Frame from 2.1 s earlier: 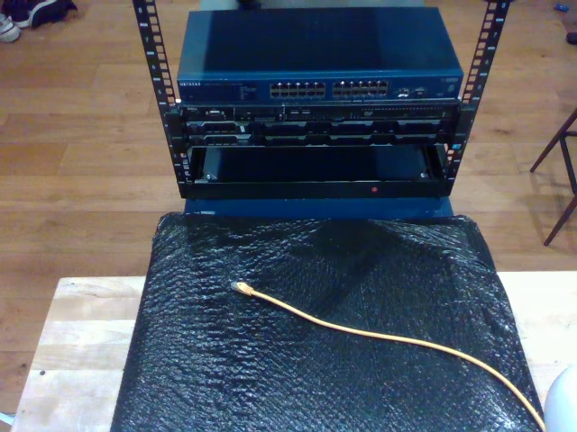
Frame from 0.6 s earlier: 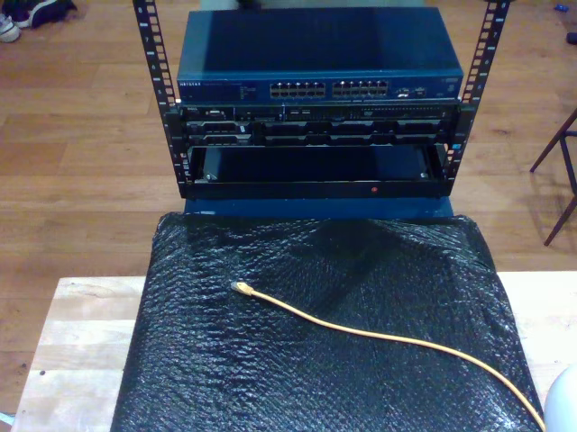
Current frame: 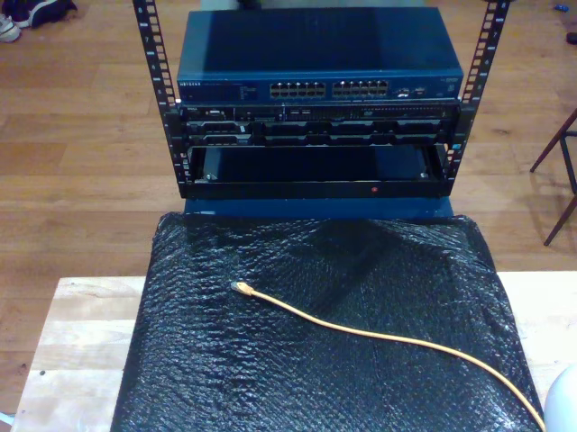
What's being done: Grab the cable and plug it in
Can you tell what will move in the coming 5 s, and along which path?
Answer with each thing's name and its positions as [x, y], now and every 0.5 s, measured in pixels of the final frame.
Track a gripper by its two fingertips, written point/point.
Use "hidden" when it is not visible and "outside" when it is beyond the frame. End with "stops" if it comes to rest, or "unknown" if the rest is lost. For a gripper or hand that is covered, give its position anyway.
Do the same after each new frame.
left gripper: outside outside outside outside outside [54, 420]/[18, 430] [90, 405]/[55, 430] [111, 398]/[77, 430] [114, 398]/[79, 430] stops

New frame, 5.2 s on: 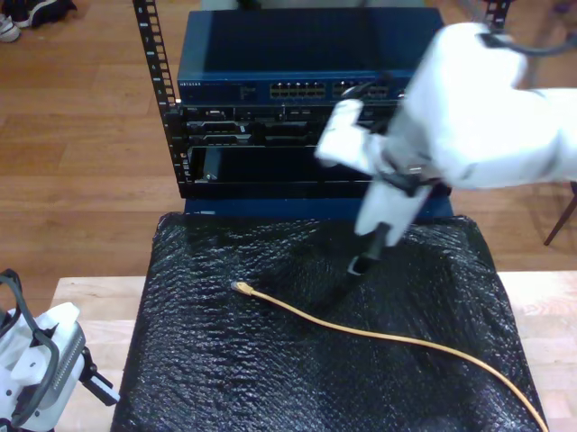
yellow ethernet cable: [395, 338] [395, 338] [395, 338] [395, 338] [395, 338] [395, 337] [403, 327] [413, 315] [434, 313] [449, 323] [452, 331]
left gripper: [115, 401]/[82, 430] [114, 399]/[81, 430] [114, 399]/[81, 430] [114, 399]/[81, 430] [114, 399]/[81, 430] [114, 399]/[81, 430] [116, 395]/[85, 430] [120, 389]/[90, 430] [131, 369]/[107, 430] [199, 320]/[180, 389] [260, 272]/[244, 338]
right gripper: [354, 272]/[371, 245] [280, 301]/[302, 271] [255, 311]/[282, 277] [243, 309]/[268, 277] [250, 304]/[266, 282] [250, 299]/[262, 284] [262, 288]/[270, 276] [277, 276]/[281, 265] [308, 272]/[311, 261] [337, 278]/[337, 264] [348, 280]/[346, 264]

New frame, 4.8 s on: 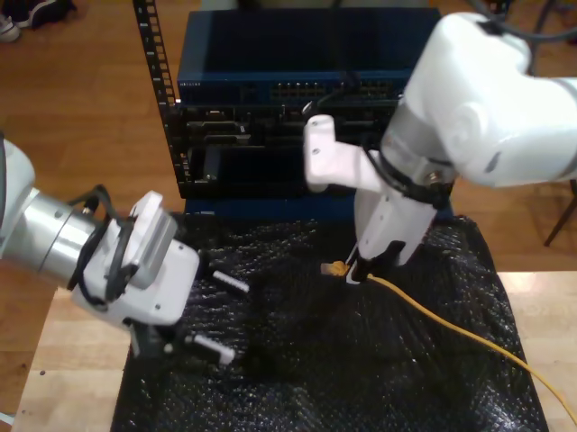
yellow ethernet cable: [454, 328] [449, 334] [444, 337] [436, 335] [436, 335] [435, 335] [435, 335] [435, 335] [435, 339] [428, 336] [423, 335]
left gripper: [247, 290]/[229, 357] [278, 247]/[265, 312] [304, 241]/[292, 300] [307, 244]/[296, 296] [309, 244]/[301, 289] [312, 244]/[307, 282] [312, 248]/[307, 276] [311, 251]/[307, 269] [312, 252]/[307, 268] [300, 243]/[296, 259] [294, 240]/[291, 254]
right gripper: [351, 281]/[348, 266] [345, 280]/[342, 263] [334, 281]/[333, 263] [326, 275]/[324, 256] [326, 275]/[323, 257] [325, 276]/[323, 257] [325, 276]/[322, 257] [325, 276]/[322, 257] [334, 291]/[325, 234] [357, 267]/[343, 200] [375, 251]/[356, 174]

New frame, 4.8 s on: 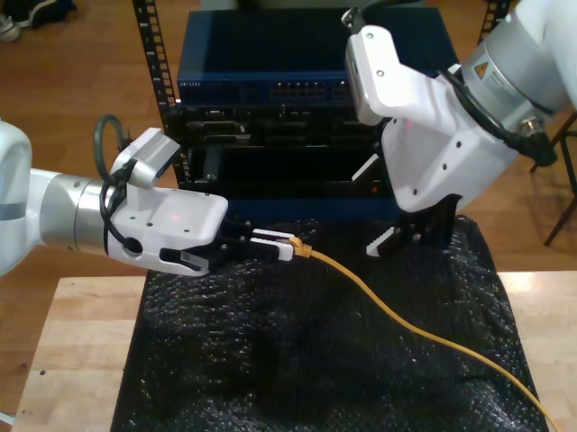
yellow ethernet cable: [424, 334] [422, 337] [427, 325] [418, 316] [417, 311] [416, 306] [415, 306] [417, 294] [418, 290] stops
left gripper: [293, 238]/[289, 253] [297, 243]/[293, 257] [296, 231]/[292, 241] [270, 224]/[269, 231] [258, 215]/[259, 219] [252, 211]/[253, 213] [251, 211]/[252, 213] [247, 211]/[248, 213] [245, 211]/[246, 214] stops
right gripper: [371, 252]/[353, 180] [381, 248]/[360, 166] [358, 255]/[330, 162] [325, 244]/[301, 146] [291, 264]/[261, 169] [278, 234]/[262, 171] [271, 232]/[258, 177] [268, 230]/[256, 183] [264, 228]/[253, 187] [260, 227]/[251, 190] [256, 225]/[248, 193]

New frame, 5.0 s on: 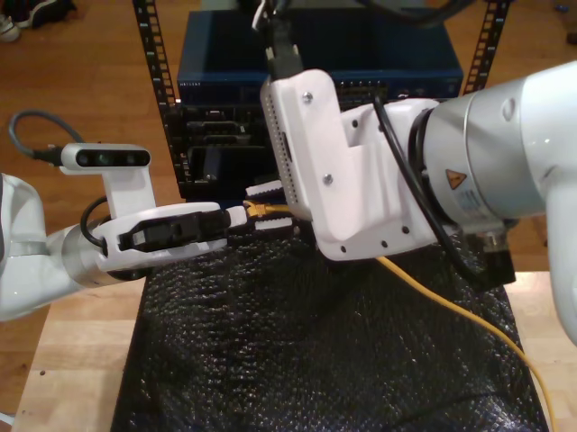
yellow ethernet cable: [418, 287] [419, 288] [420, 287] [425, 282] [424, 281] [440, 267] [493, 247] [516, 241] [517, 244] [518, 247] [518, 251]
left gripper: [243, 213]/[243, 216] [243, 213]/[244, 216] [243, 213]/[244, 215] [246, 214]/[247, 218] [242, 209]/[215, 217] [243, 167]/[185, 181] [206, 169]/[174, 187] [140, 207]/[123, 232] [55, 269]/[46, 304] [5, 307]/[0, 347] outside
right gripper: [256, 225]/[248, 193] [256, 224]/[248, 194] [255, 222]/[248, 195] [256, 220]/[250, 197] [254, 220]/[248, 198] [276, 182]/[272, 160] [383, 199]/[381, 180] [434, 216]/[433, 199] [449, 233]/[448, 218] [458, 245]/[456, 229] [458, 250]/[456, 234]

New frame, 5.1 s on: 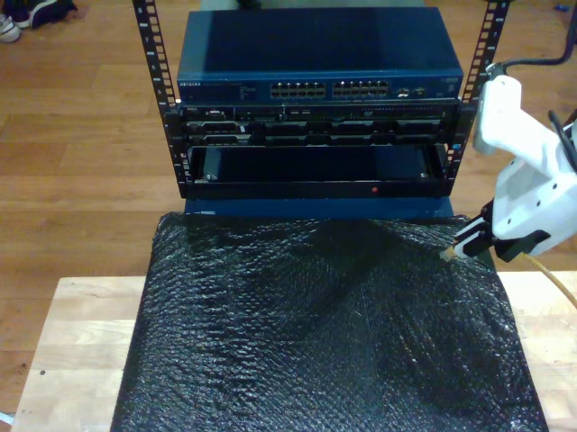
yellow ethernet cable: [518, 252] [516, 266] [515, 272] [513, 280] [513, 278] [510, 280] [506, 294] [508, 294] [517, 278] [498, 275] [490, 273]
right gripper: [458, 251]/[456, 236] [457, 266]/[456, 250] [456, 273]/[453, 258] [456, 280]/[453, 266] [454, 279]/[452, 264] [449, 280]/[446, 265] [438, 292]/[435, 276] [420, 260]/[417, 244] [399, 195]/[398, 178] [378, 166]/[377, 148] [360, 153]/[360, 135]

